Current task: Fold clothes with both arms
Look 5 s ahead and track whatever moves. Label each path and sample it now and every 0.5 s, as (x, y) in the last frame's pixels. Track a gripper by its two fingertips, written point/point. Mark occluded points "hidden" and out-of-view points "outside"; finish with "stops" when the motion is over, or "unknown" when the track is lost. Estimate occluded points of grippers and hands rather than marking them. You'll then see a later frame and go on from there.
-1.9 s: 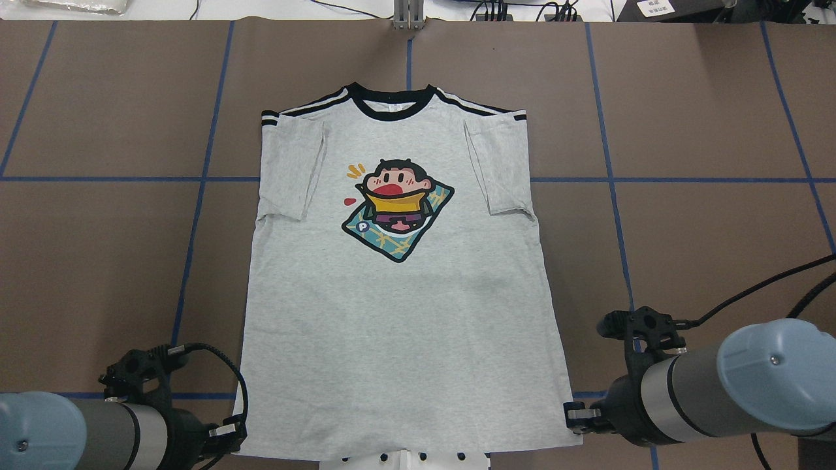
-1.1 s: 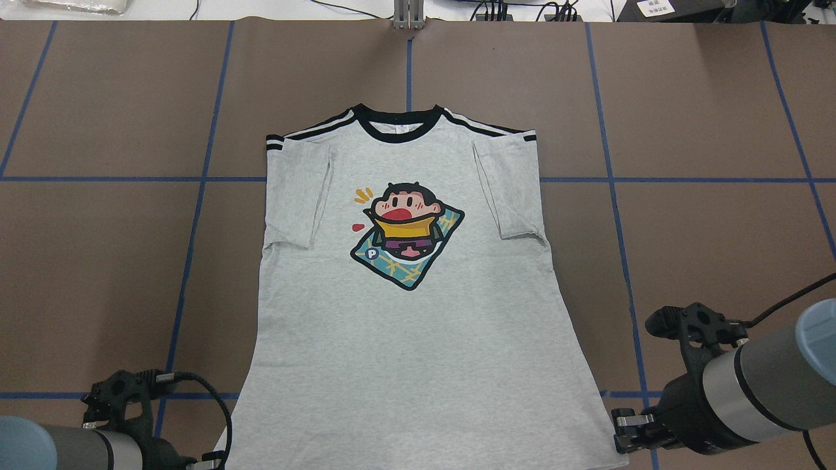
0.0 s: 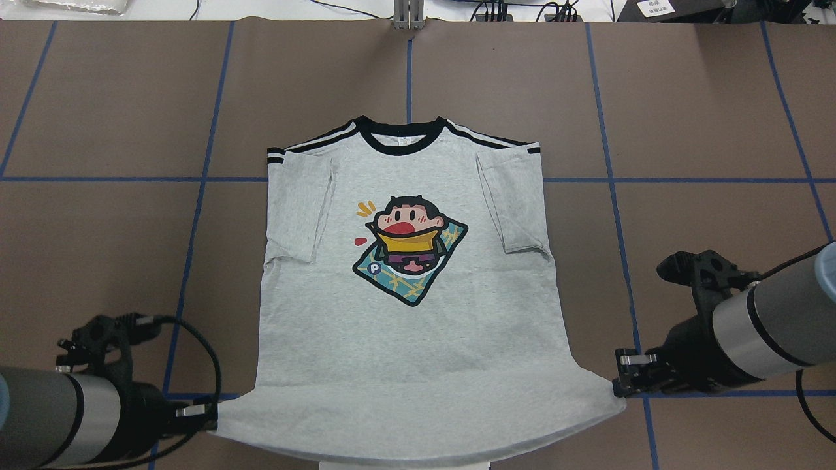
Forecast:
grey cartoon-print T-shirt: (411, 299) (410, 252) (411, 245) (408, 230) (405, 224) (403, 215) stops
robot's left gripper: (212, 422)/(214, 422) (195, 333)/(197, 333) (216, 273)/(218, 272) (223, 230)/(225, 230) (219, 196)/(220, 195) (233, 166)/(234, 165) (237, 153)/(239, 152) (242, 149)/(243, 149) (241, 149)/(242, 148) (248, 145)/(249, 144) (247, 144)/(255, 141)
robot's right gripper: (616, 393)/(618, 393) (596, 296)/(597, 297) (580, 211)/(581, 212) (573, 176)/(574, 177) (564, 147)/(565, 147) (560, 127)/(562, 128) (547, 117)/(549, 118) (541, 112)/(542, 113) stops

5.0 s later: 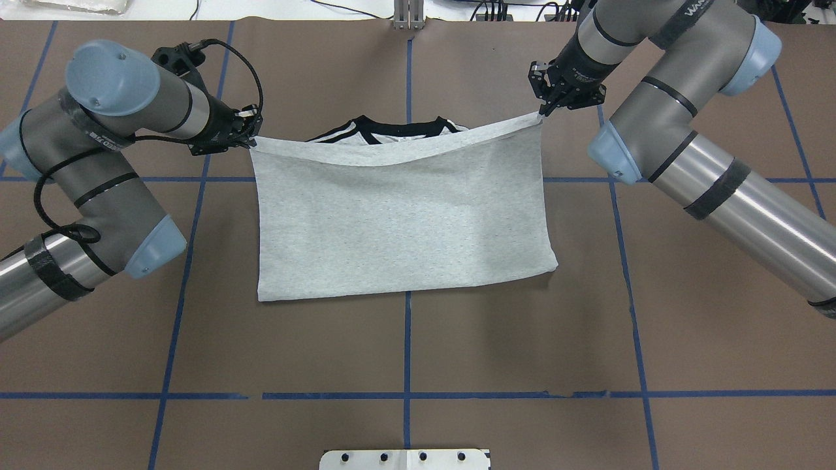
grey cartoon-print T-shirt: (402, 209) (403, 209) (404, 210) (404, 210) (404, 210) (404, 210) (404, 210) (475, 260) (527, 320) (542, 349) (542, 349)
robot's left gripper: (248, 144)/(255, 141) (231, 150)/(266, 132) (226, 148)/(269, 126) (226, 145)/(270, 123) (226, 145)/(270, 123) (226, 145)/(270, 123) (226, 145)/(270, 123) (227, 146)/(271, 123) (229, 145)/(273, 122) (233, 144)/(277, 121) (282, 202)/(326, 178)
robot's right gripper: (539, 115)/(546, 117) (524, 113)/(567, 126) (541, 181)/(588, 192) (529, 242)/(576, 250) (527, 256)/(566, 262) (539, 259)/(551, 261) (563, 266)/(564, 266) (629, 315)/(630, 315) (677, 438)/(678, 438) outside (616, 419)/(672, 415)

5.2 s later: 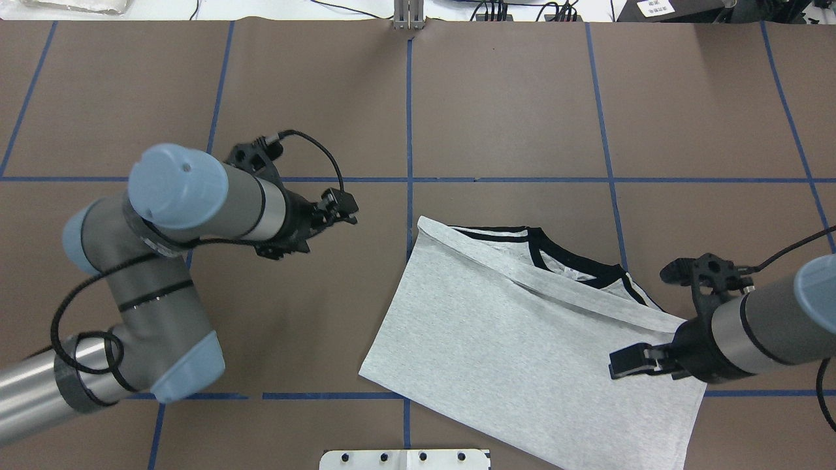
grey cartoon-print T-shirt: (542, 349) (542, 349) (542, 349) (542, 349) (542, 349) (542, 349) (542, 348) (504, 326) (444, 279) (424, 247) (409, 220)
robot's left gripper: (311, 249)/(354, 223) (349, 349)/(391, 319) (349, 377)/(391, 349) (352, 379)/(389, 353) (360, 375)/(385, 359) (373, 368)/(376, 366) (365, 340)/(366, 339) (336, 271)/(337, 270) (297, 192)/(299, 191) (312, 130)/(313, 130) (341, 89)/(342, 88)
robot's right gripper: (612, 374)/(668, 375) (605, 302)/(660, 309) (603, 296)/(657, 303) (603, 296)/(658, 303) (604, 295)/(658, 302) (605, 295)/(659, 302) (605, 291)/(659, 298) (593, 276)/(646, 284) (581, 269)/(634, 276) stops

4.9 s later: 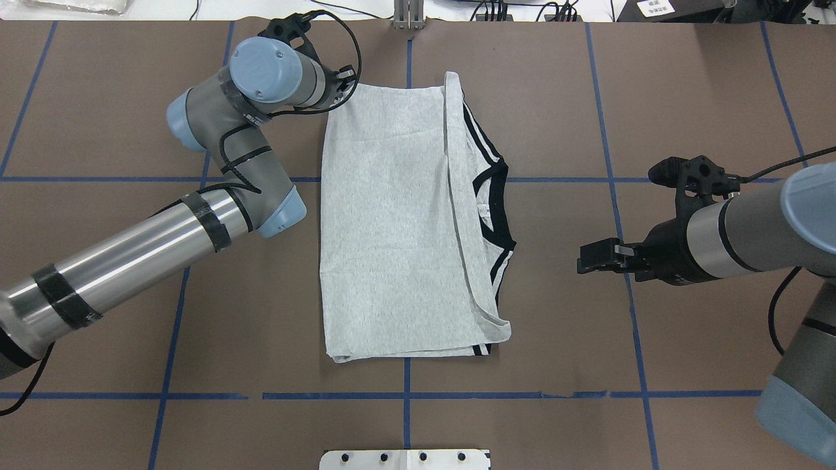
robot's left gripper: (337, 93)/(338, 93) (330, 80)/(348, 71) (285, 92)/(327, 76) (263, 118)/(308, 101) (253, 131)/(300, 114) (257, 136)/(303, 120) (258, 138)/(304, 121) (259, 138)/(305, 121) (264, 144)/(310, 126) (275, 152)/(321, 134) (275, 153)/(321, 134)
robot's right gripper: (580, 267)/(633, 274) (568, 256)/(621, 263) (515, 237)/(568, 242) (458, 240)/(509, 237) (444, 266)/(492, 257) (456, 276)/(503, 265) (462, 281)/(509, 268) (465, 282)/(512, 270) (475, 279)/(521, 265) (513, 273)/(560, 257) (501, 249)/(549, 233)

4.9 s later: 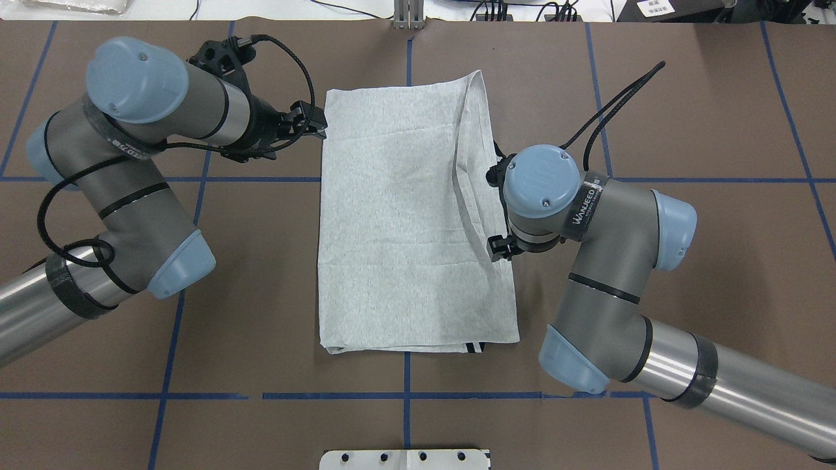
robot's left gripper: (276, 153)/(321, 134) (274, 153)/(320, 135) (273, 154)/(318, 137) (277, 156)/(322, 138) (285, 166)/(330, 147) (298, 243)/(341, 217) (311, 351)/(351, 320) (315, 363)/(349, 336) (318, 348)/(345, 327) (325, 344)/(345, 328) (328, 342)/(344, 328)
robot's right gripper: (509, 255)/(557, 239) (467, 226)/(512, 211) (464, 223)/(508, 208) (501, 207)/(545, 193) (539, 200)/(584, 184) (524, 203)/(572, 193) (506, 218)/(555, 218) (500, 224)/(549, 225) stops

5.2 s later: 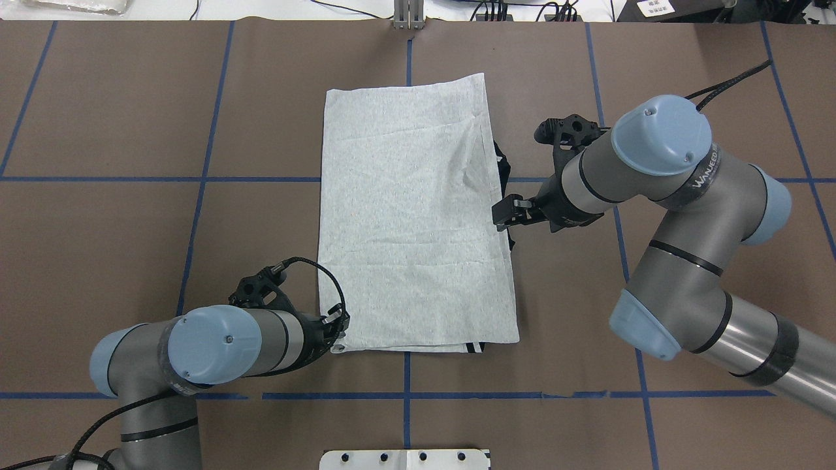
robot's left gripper: (330, 340)/(343, 330) (339, 334)/(340, 333) (344, 330)/(346, 329) stops
robot's right gripper: (500, 226)/(549, 227) (496, 230)/(545, 231) (470, 261)/(520, 269) (455, 286)/(502, 307) (461, 312)/(507, 336) (466, 325)/(512, 349) (467, 329)/(513, 352) (467, 333)/(511, 355) (468, 335)/(505, 353) (470, 338)/(496, 351) (477, 337)/(480, 338)

